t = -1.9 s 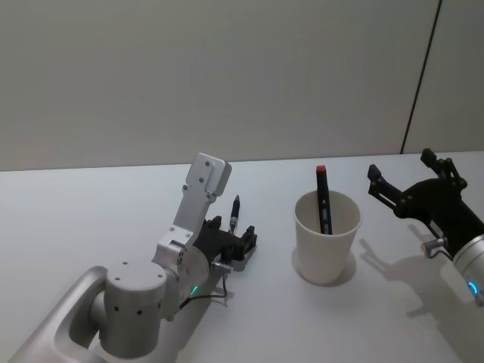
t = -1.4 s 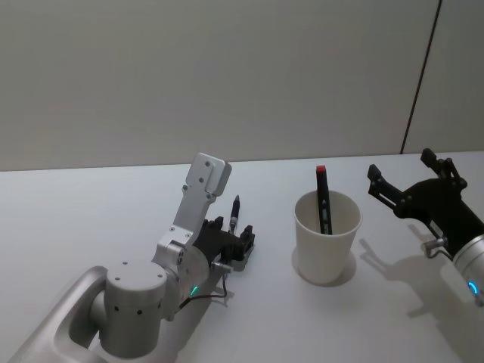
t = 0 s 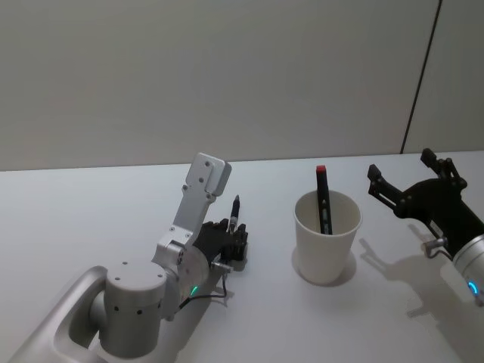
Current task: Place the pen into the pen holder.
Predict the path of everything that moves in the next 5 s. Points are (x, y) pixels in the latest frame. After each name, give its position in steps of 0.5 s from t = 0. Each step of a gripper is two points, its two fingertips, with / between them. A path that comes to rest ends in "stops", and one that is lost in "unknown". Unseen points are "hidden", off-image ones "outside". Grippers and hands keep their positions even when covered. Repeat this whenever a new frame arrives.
black pen with silver tip: (233, 226) (234, 225) (235, 225) (235, 225) (233, 206) (229, 153) (228, 98) (229, 93) (229, 88) (229, 92) (230, 95)
robot's left gripper: (226, 229)/(239, 234) (227, 230)/(236, 233) (228, 231)/(235, 233) (228, 231)/(235, 233) (227, 214)/(234, 216) (222, 158)/(230, 160) (221, 95)/(230, 97) (221, 70)/(230, 72) (223, 93)/(231, 95) (223, 99)/(232, 101) (223, 101)/(232, 103)
robot's right gripper: (372, 168)/(423, 152) (372, 168)/(423, 152) (372, 168)/(423, 152) (372, 168)/(423, 152) (372, 168)/(423, 152) (372, 168)/(423, 152) (372, 168)/(423, 152) (369, 167)/(420, 151) (358, 150)/(406, 138) (351, 117)/(394, 112) (349, 99)/(385, 102)

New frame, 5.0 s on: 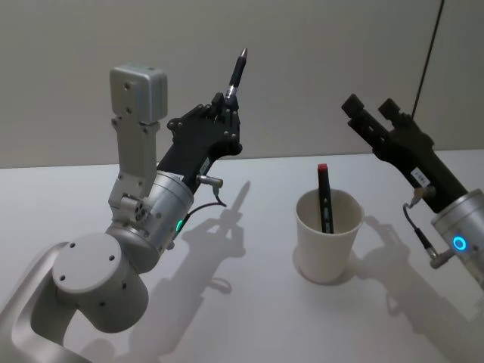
black pen with silver tip: (230, 95) (231, 96) (235, 94) (243, 90) (254, 86) (258, 84) stops
robot's left gripper: (223, 101)/(232, 103) (224, 102)/(232, 104) (225, 102)/(233, 103) (239, 95)/(248, 98) (247, 92)/(256, 95) stops
robot's right gripper: (349, 99)/(385, 102) (334, 79)/(360, 96) (320, 64)/(336, 91) (319, 66)/(332, 100) (307, 40)/(315, 84) (293, 21)/(303, 66) (286, 17)/(309, 52) (274, 30)/(304, 57) (272, 46)/(302, 72) (262, 48)/(289, 74) (255, 51)/(282, 78)

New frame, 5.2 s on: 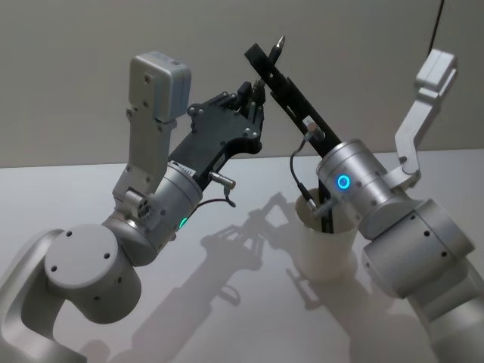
black pen with silver tip: (259, 84) (259, 84) (259, 84) (259, 84) (259, 84) (259, 84) (259, 83) (260, 83) (261, 82) (280, 70) (327, 60)
robot's left gripper: (250, 91)/(259, 95) (250, 91)/(259, 95) (250, 91)/(259, 95) (250, 91)/(259, 95) (250, 91)/(259, 95) (250, 91)/(259, 95) (250, 91)/(259, 95) (248, 89)/(262, 95) (237, 83)/(272, 97) (233, 83)/(285, 104) (230, 81)/(285, 103)
robot's right gripper: (253, 48)/(279, 75) (247, 42)/(272, 71) (245, 41)/(271, 70) (244, 44)/(270, 73) (246, 48)/(266, 70) (254, 57)/(261, 65) (256, 59)/(260, 64) (257, 60)/(260, 64) (257, 59)/(261, 64) (276, 40)/(280, 45) (353, 10)/(356, 16)

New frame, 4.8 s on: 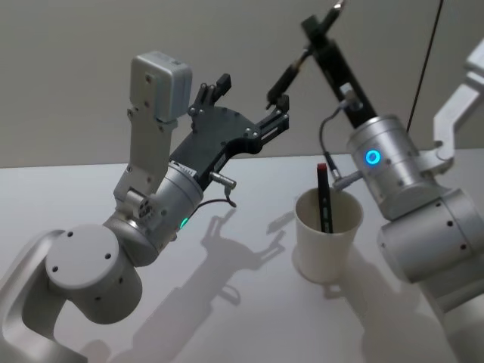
black pen with silver tip: (305, 54) (360, 69) (416, 83) (401, 100) (368, 116) (327, 141) (325, 163) (318, 190) (316, 199) (314, 209) (314, 211)
robot's right gripper: (318, 18)/(321, 23) (402, 18)/(404, 24) (439, 51)/(443, 56) (412, 67)/(417, 69) (361, 84)/(368, 83) (319, 110)/(327, 107) (318, 131)/(327, 128) (308, 142)/(320, 137) (290, 148)/(329, 135) (281, 154)/(338, 134) (281, 154)/(338, 134)

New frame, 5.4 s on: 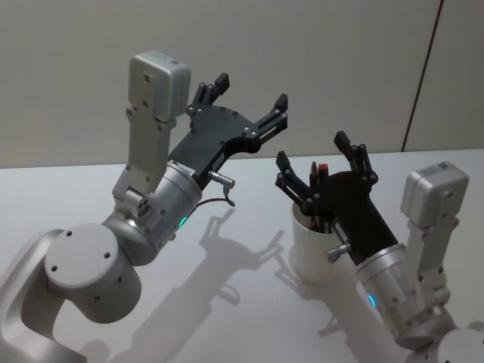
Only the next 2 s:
robot's left gripper: (229, 81)/(284, 103) (226, 87)/(280, 109) (203, 125)/(252, 149) (201, 127)/(249, 152) (201, 127)/(249, 152)
robot's right gripper: (281, 154)/(337, 134) (286, 155)/(342, 135) (343, 164)/(395, 147) (372, 168)/(423, 152) (372, 168)/(423, 152)

